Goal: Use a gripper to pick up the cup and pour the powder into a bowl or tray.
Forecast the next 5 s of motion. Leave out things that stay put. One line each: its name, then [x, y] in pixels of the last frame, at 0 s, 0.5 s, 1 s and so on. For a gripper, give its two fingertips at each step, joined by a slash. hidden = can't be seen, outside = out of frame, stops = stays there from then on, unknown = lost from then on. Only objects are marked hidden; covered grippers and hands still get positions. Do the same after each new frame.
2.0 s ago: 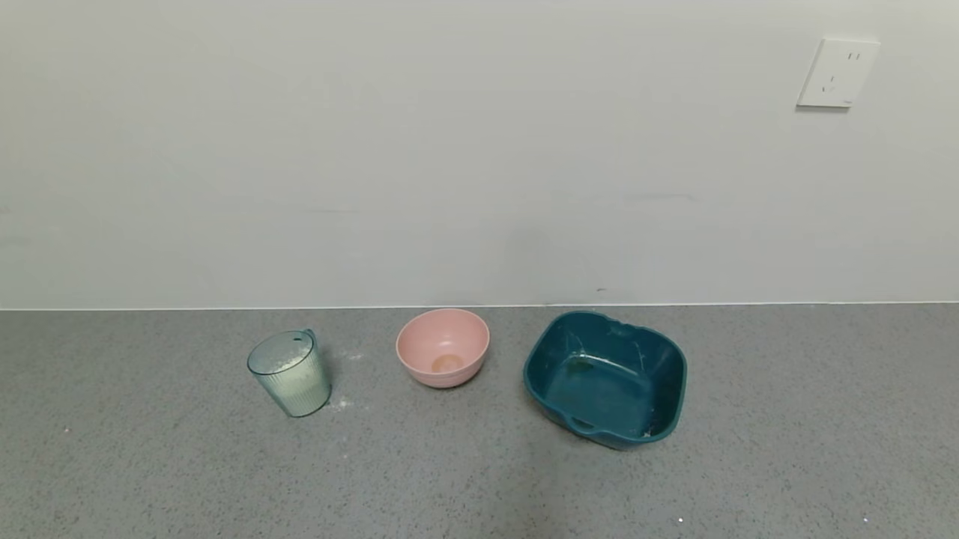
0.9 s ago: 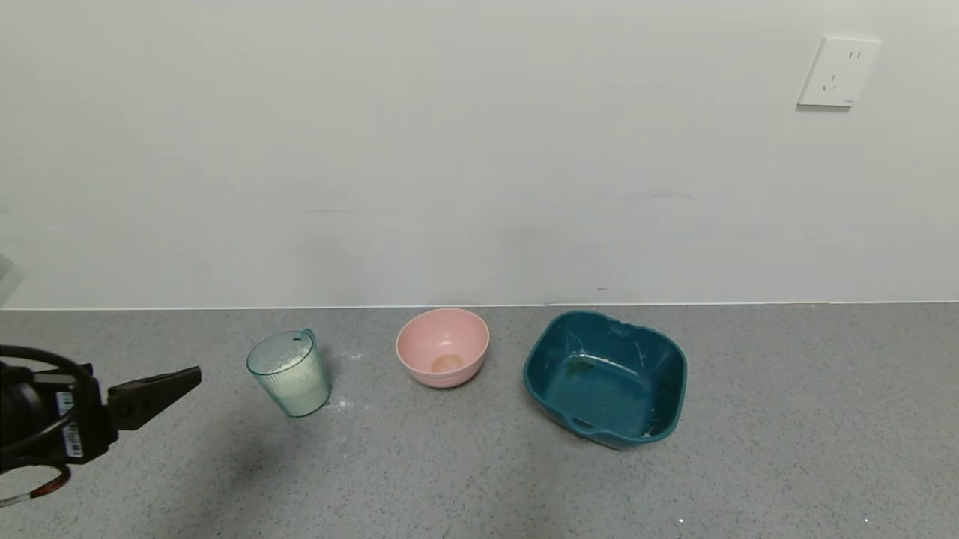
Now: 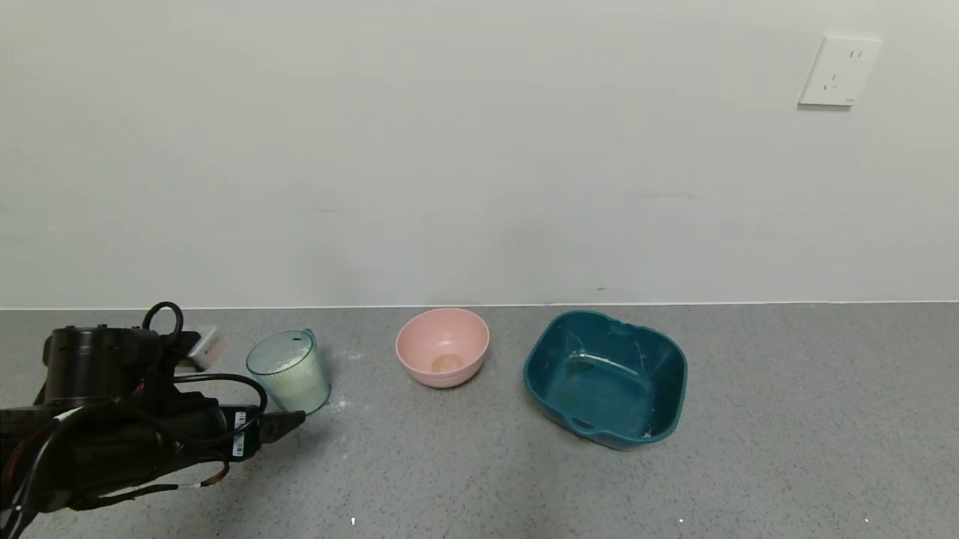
translucent teal cup: [291, 373] [291, 372] [297, 367] [297, 367] [298, 367] [300, 365] [303, 364] [303, 364] [303, 364] [301, 360] [306, 341]
robot's left gripper: [225, 414]/[298, 414] [248, 396]/[315, 396] [259, 378]/[323, 378] [263, 379]/[325, 377] [271, 389]/[331, 384] [276, 380]/[335, 375] [280, 375]/[339, 371] [278, 371]/[336, 366] [285, 370]/[329, 367] [284, 366]/[328, 363] [287, 350]/[333, 349]

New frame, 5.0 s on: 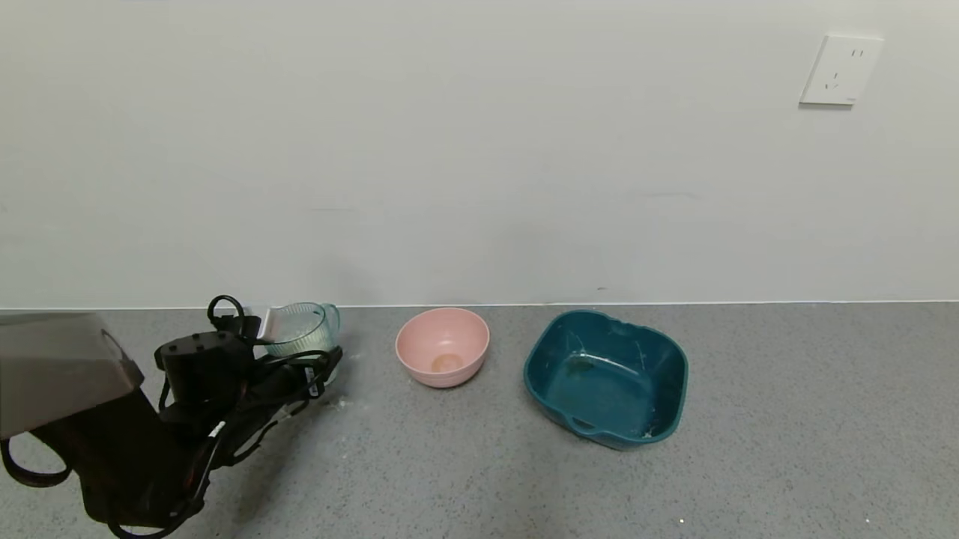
translucent teal cup: [306, 341] [324, 299] [358, 287] [381, 288] [388, 295] [389, 294] [389, 298] [389, 302] [389, 305] [391, 303] [395, 299]
robot's left gripper: [287, 350]/[333, 349] [298, 305]/[347, 313] [328, 283]/[374, 304] [347, 281]/[387, 310] [352, 282]/[385, 318] [352, 278]/[378, 316] [359, 273]/[376, 314] [367, 274]/[378, 314] [376, 277]/[379, 317] [380, 273]/[380, 313] [388, 268]/[383, 307]

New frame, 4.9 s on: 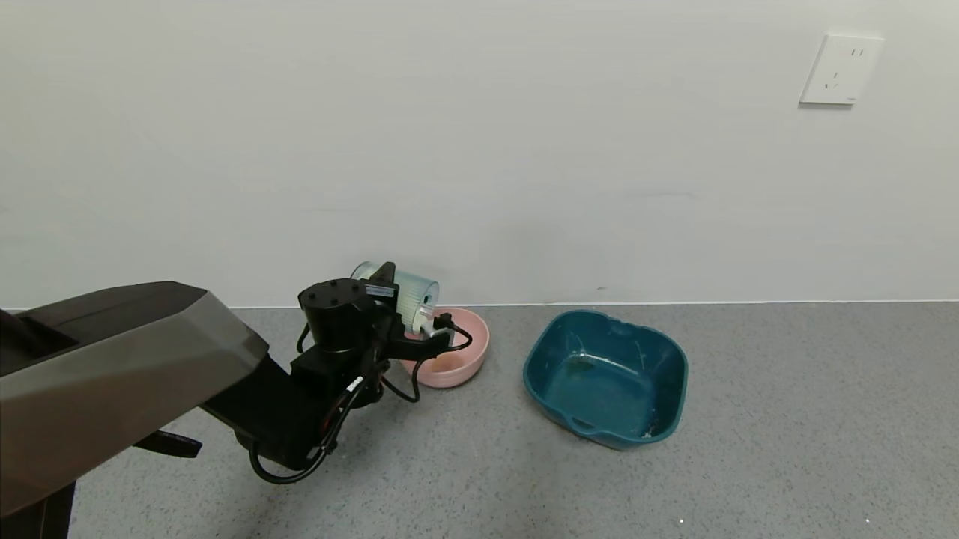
translucent teal cup: [394, 298] [397, 301] [398, 302] [396, 301] [395, 304] [394, 307] [392, 315] [392, 324] [388, 314] [372, 294] [358, 283]
robot's left gripper: [386, 268]/[383, 307] [391, 271]/[383, 310] [392, 274]/[383, 312] [392, 273]/[380, 310] [391, 275]/[379, 312] [388, 278]/[379, 316] [383, 286]/[384, 325] [372, 299]/[386, 338] [352, 296]/[382, 329] [330, 288]/[374, 311] [335, 279]/[383, 294]

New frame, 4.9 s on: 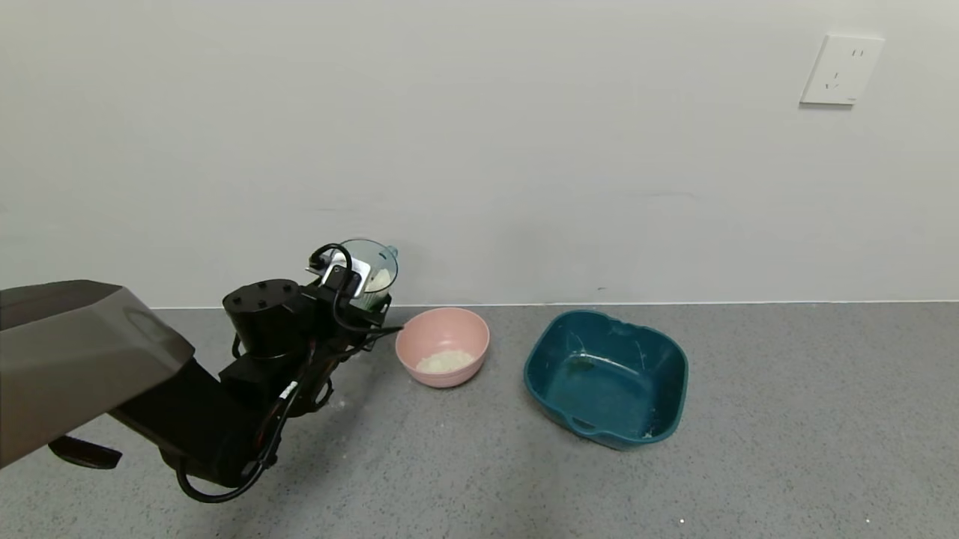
translucent teal cup: [360, 280] [354, 290] [348, 300] [344, 310] [348, 320] [351, 329] [355, 337] stops
robot's left gripper: [335, 277]/[382, 295] [337, 294]/[383, 303] [321, 303]/[365, 312] [324, 316]/[367, 323] [329, 327]/[371, 331] [333, 333]/[374, 337] [337, 341]/[377, 343] [335, 342]/[381, 346] [332, 344]/[383, 348] [325, 348]/[379, 352] [300, 327]/[361, 332]

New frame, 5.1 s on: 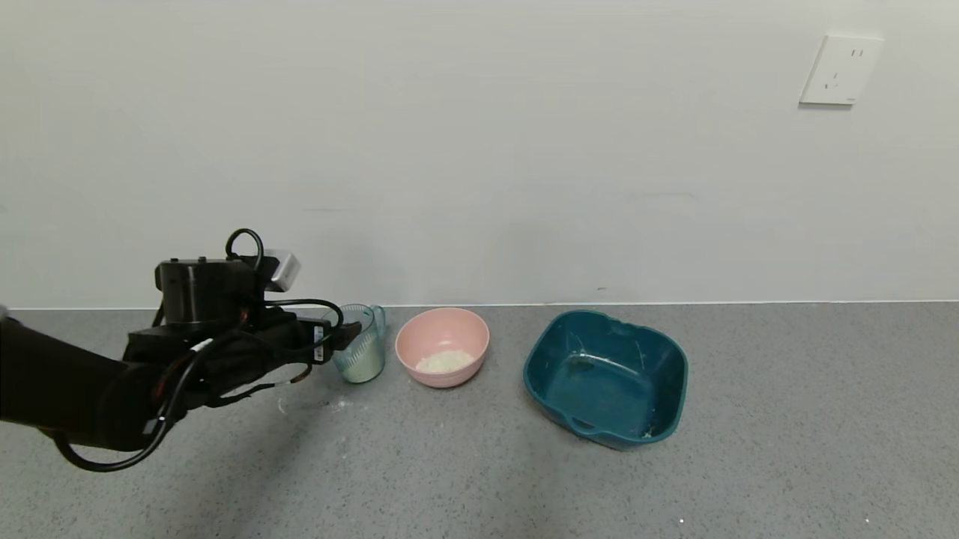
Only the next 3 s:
robot's left gripper: [287, 317]/[352, 323] [186, 272]/[276, 280] outside/[116, 306] outside outside outside outside

